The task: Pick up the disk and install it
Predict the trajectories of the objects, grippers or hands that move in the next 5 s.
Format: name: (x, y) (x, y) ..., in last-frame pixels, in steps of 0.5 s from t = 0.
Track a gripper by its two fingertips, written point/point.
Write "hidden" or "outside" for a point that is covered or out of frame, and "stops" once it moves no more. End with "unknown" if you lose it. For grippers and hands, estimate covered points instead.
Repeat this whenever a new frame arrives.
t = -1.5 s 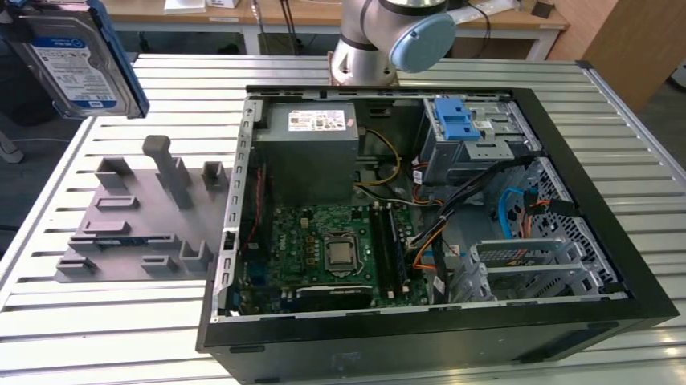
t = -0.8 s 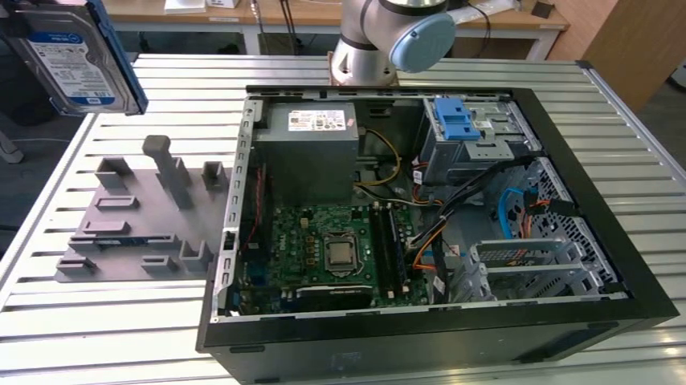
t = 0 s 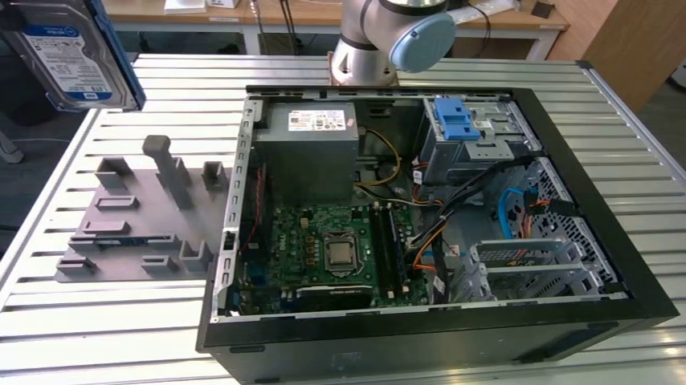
hard disk in blue caddy: (66, 53) (64, 49) (61, 45) (58, 40) (55, 34) (52, 30) (49, 25) (46, 21) (45, 22) stops
gripper: (26, 17)/(13, 29) (23, 12)/(10, 24) (19, 6)/(6, 19) (15, 0)/(2, 13) outside outside outside outside outside outside outside

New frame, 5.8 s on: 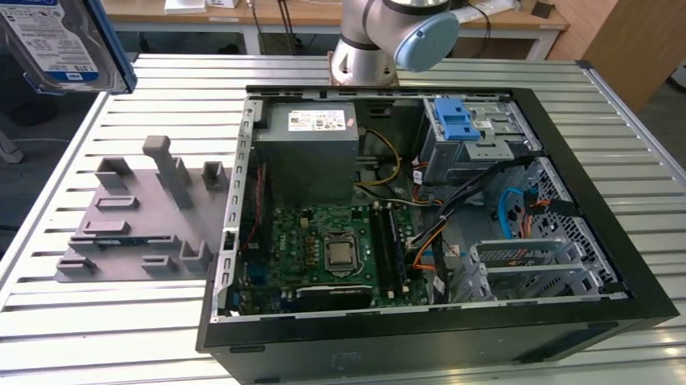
hard disk in blue caddy: (50, 31) (55, 34) (60, 37) (65, 40) (73, 41) (81, 42) (89, 44) (98, 46) (107, 48) (114, 50) (122, 53)
gripper: outside outside outside outside outside/(7, 7) outside/(16, 9) outside/(26, 10) outside/(35, 12) outside/(45, 13) (66, 2)/(53, 16) (74, 4)/(61, 19)

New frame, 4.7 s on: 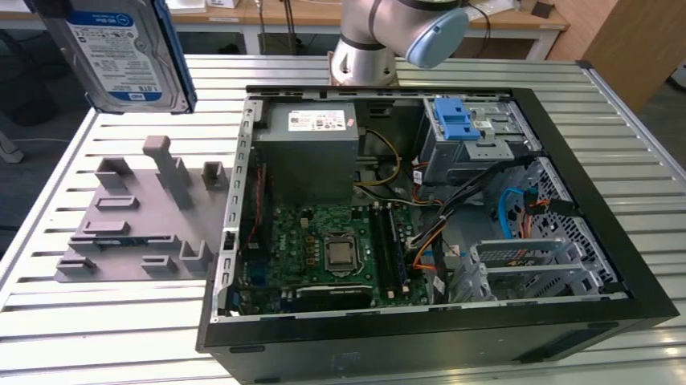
hard disk in blue caddy: (118, 51) (124, 53) (131, 56) (140, 58) (150, 61) (159, 64) (169, 65) (178, 66) (188, 68) (198, 70) (209, 71)
gripper: (69, 3)/(56, 17) (76, 5)/(64, 20) (83, 7)/(71, 22) (92, 10)/(80, 25) (102, 12)/(90, 28) (112, 15)/(101, 30) (123, 17)/(112, 32) (133, 18)/(123, 34) (144, 19)/(135, 35) (155, 20)/(146, 36) (167, 22)/(158, 38)

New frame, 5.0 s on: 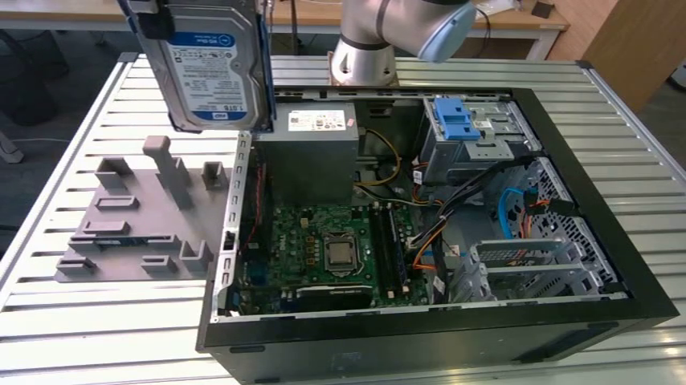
hard disk in blue caddy: (209, 71) (221, 72) (233, 73) (243, 74) (254, 75) (264, 77) (275, 78) (283, 78) (293, 79) (303, 79) (312, 79)
gripper: (167, 22)/(158, 38) (179, 23)/(171, 40) (191, 25)/(184, 41) (202, 26)/(196, 43) (213, 28)/(207, 44) (224, 29)/(219, 46) (235, 30)/(231, 47) (244, 30)/(240, 47) (255, 31)/(252, 47) (266, 31)/(263, 48) (276, 32)/(273, 49)

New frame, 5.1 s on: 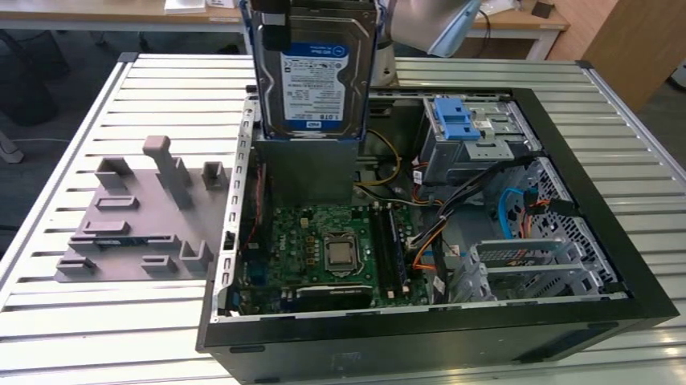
hard disk in blue caddy: (314, 79) (317, 80) (323, 81) (333, 83) (342, 85) (352, 87) (358, 89) (364, 91) (367, 92) (370, 94) (375, 97)
gripper: (277, 32)/(274, 49) (280, 34)/(278, 50) (291, 35)/(289, 52) (304, 38)/(303, 55) (313, 41)/(313, 58) (317, 42)/(317, 59) (322, 43)/(322, 61) (326, 45)/(326, 63) (329, 46)/(330, 64) (333, 48)/(334, 65) (338, 50)/(339, 67)

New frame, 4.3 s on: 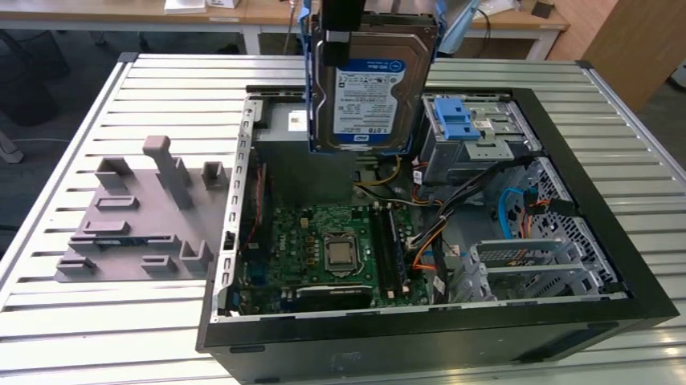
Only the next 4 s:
hard disk in blue caddy: (369, 93) (373, 96) (378, 99) (382, 102) (385, 108) (389, 118) (392, 128) (404, 136) (422, 138)
gripper: (331, 47)/(332, 65) (336, 49)/(337, 66) (341, 51)/(342, 69) (344, 56)/(345, 74) (346, 62)/(347, 81) (347, 72)/(349, 92) (349, 84)/(351, 105) (361, 89)/(363, 112) (380, 92)/(384, 114)

